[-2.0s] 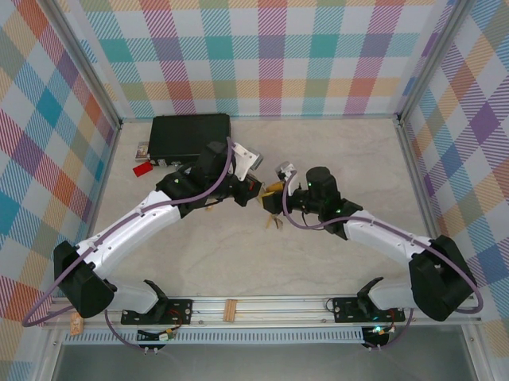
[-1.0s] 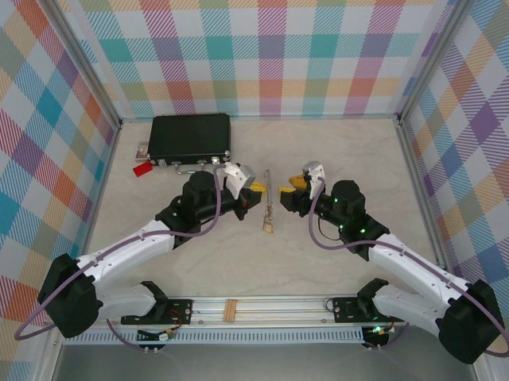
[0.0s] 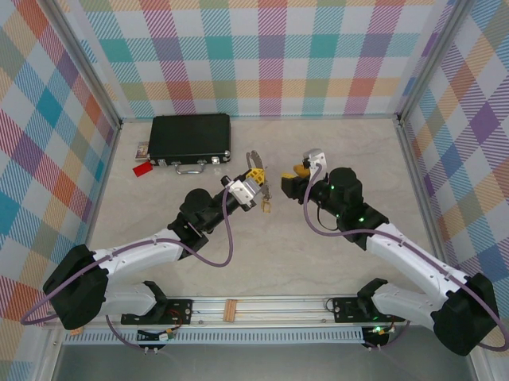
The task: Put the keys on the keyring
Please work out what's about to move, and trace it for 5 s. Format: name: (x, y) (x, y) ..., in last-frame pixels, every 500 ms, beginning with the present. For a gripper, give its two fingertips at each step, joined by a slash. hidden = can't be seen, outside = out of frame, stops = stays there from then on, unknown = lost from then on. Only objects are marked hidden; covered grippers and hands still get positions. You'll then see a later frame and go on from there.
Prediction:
large metal keyring with tagged keys: (258, 179) (260, 182) (262, 185) (261, 186) (262, 189) (263, 192) (261, 200) stops
robot's left gripper: (263, 171)/(263, 171) (263, 172)/(263, 172) (265, 178)/(265, 178) (259, 176)/(259, 176) (256, 178)/(256, 178) (260, 182)/(260, 182) (259, 189)/(259, 190) stops
robot's right gripper: (282, 175)/(294, 169) (281, 177)/(294, 170) (281, 176)/(293, 168) (276, 183)/(283, 174) (271, 181)/(276, 173) (268, 184)/(272, 176) (265, 192)/(268, 185) (262, 195)/(264, 190) (264, 195)/(266, 189) (271, 189)/(274, 184) (267, 193)/(269, 188)

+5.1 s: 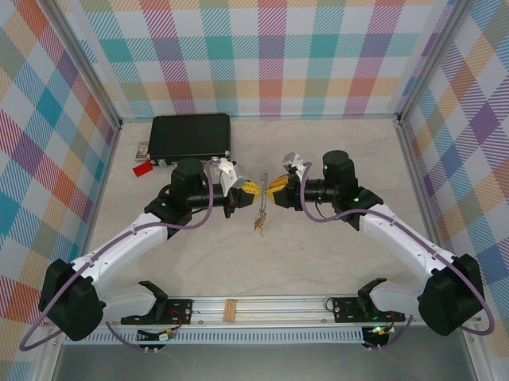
large metal keyring with tagged keys: (262, 202) (262, 201) (262, 200) (261, 201) (259, 197) (258, 193) (257, 191) (258, 190) (259, 190) (256, 190) (253, 190)
robot's left gripper: (260, 191)/(260, 191) (260, 191)/(260, 191) (260, 191)/(260, 191) (260, 191)/(260, 191) (260, 191)/(260, 191) (255, 177)/(258, 183) (249, 165)/(251, 169) (254, 169)/(255, 173) (257, 170)/(257, 174) (259, 173)/(259, 173) (254, 177)/(254, 177)
robot's right gripper: (267, 193)/(269, 188) (266, 192)/(267, 187) (265, 193)/(266, 189) (263, 195)/(264, 191) (262, 195)/(263, 195) (262, 189)/(262, 188) (261, 176)/(261, 176) (262, 175)/(262, 175) (262, 176)/(262, 176) (262, 177)/(263, 176) (268, 183)/(270, 177)

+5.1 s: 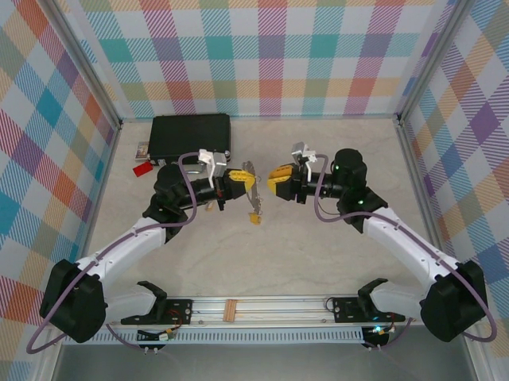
large metal keyring with tagged keys: (252, 190) (254, 193) (254, 194) (255, 196) (256, 198) (257, 198) (258, 198) (256, 194) (255, 173) stops
robot's left gripper: (254, 178)/(254, 178) (254, 180)/(254, 180) (255, 180)/(255, 180) (256, 181)/(256, 181) (256, 181)/(256, 181) (256, 181)/(256, 181) (256, 183)/(256, 183) (252, 167)/(255, 176) (247, 156)/(249, 161) (252, 154)/(254, 158) (254, 155)/(255, 158)
robot's right gripper: (267, 183)/(269, 177) (260, 183)/(261, 177) (258, 185)/(259, 181) (257, 185)/(258, 182) (257, 184)/(258, 183) (258, 182)/(259, 180) (260, 186)/(260, 186) (259, 180)/(259, 180) (259, 158)/(259, 158) stops

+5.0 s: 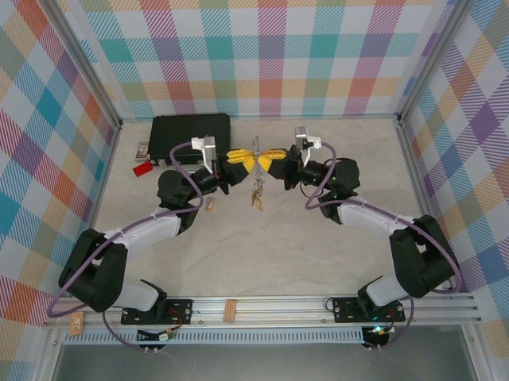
large metal keyring with tagged keys: (257, 171) (257, 171) (258, 171) (258, 174) (258, 175) (260, 184) (256, 194) (251, 201) (252, 200) (253, 201) (248, 208)
robot's left gripper: (254, 155)/(255, 158) (253, 154)/(254, 157) (253, 155)/(254, 158) (256, 158)/(257, 159) (258, 162)/(258, 163) (260, 167)/(260, 167) (252, 187)/(252, 187) (250, 195)/(250, 195) stops
robot's right gripper: (260, 158)/(260, 158) (262, 156)/(262, 156) (262, 156)/(262, 155) (260, 159)/(260, 159) (261, 166)/(263, 159) (269, 186)/(273, 178) (266, 191)/(269, 183) (255, 192)/(256, 184) (255, 198)/(255, 190) (253, 201)/(253, 195) (253, 198)/(253, 198)

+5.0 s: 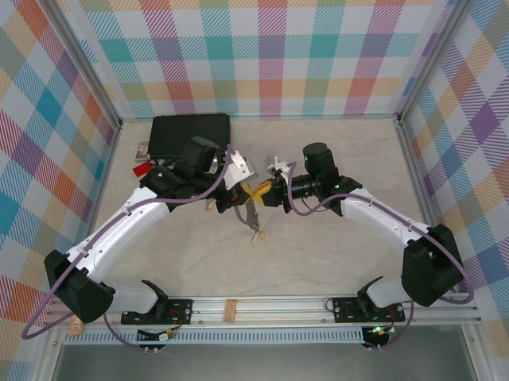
large metal keyring with tagged keys: (248, 208) (257, 203) (261, 179) (261, 181) (262, 180) (263, 179) (261, 186) (258, 194) (256, 199) stops
robot's left gripper: (252, 195)/(252, 195) (253, 186)/(256, 192) (253, 162)/(257, 168) (258, 156)/(262, 162) (258, 160)/(261, 166) (262, 164)/(263, 164) (261, 169)/(261, 169) (255, 173)/(255, 173) (254, 189)/(254, 189) stops
robot's right gripper: (253, 198)/(253, 198) (258, 192)/(258, 192) (264, 170)/(264, 170) (265, 169)/(265, 169) (265, 168)/(265, 168) (267, 167)/(267, 166) (267, 177)/(270, 169) (270, 187)/(273, 179) (261, 181)/(262, 175) (260, 189)/(261, 184) (259, 191)/(259, 188)

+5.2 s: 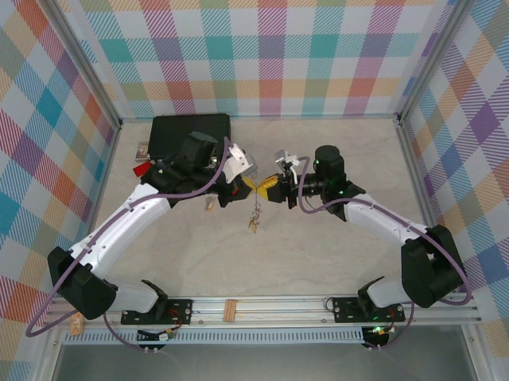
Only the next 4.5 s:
large metal keyring with tagged keys: (254, 198) (254, 201) (257, 196) (258, 196) (258, 196) (259, 195) (259, 194) (247, 187) (230, 180) (222, 183)
robot's left gripper: (254, 189)/(254, 189) (254, 185)/(257, 190) (250, 181)/(253, 185) (254, 178)/(257, 182) (257, 179)/(258, 182) (258, 181)/(258, 181) (258, 180)/(258, 180) (247, 175)/(247, 175) (225, 168)/(225, 168) (217, 171)/(217, 171)
robot's right gripper: (257, 191)/(257, 191) (257, 190)/(257, 190) (260, 184)/(260, 184) (261, 183)/(261, 183) (262, 183)/(262, 183) (262, 182)/(262, 182) (277, 178)/(283, 169) (272, 177)/(276, 176) (230, 185)/(234, 184) (210, 199)/(216, 197)

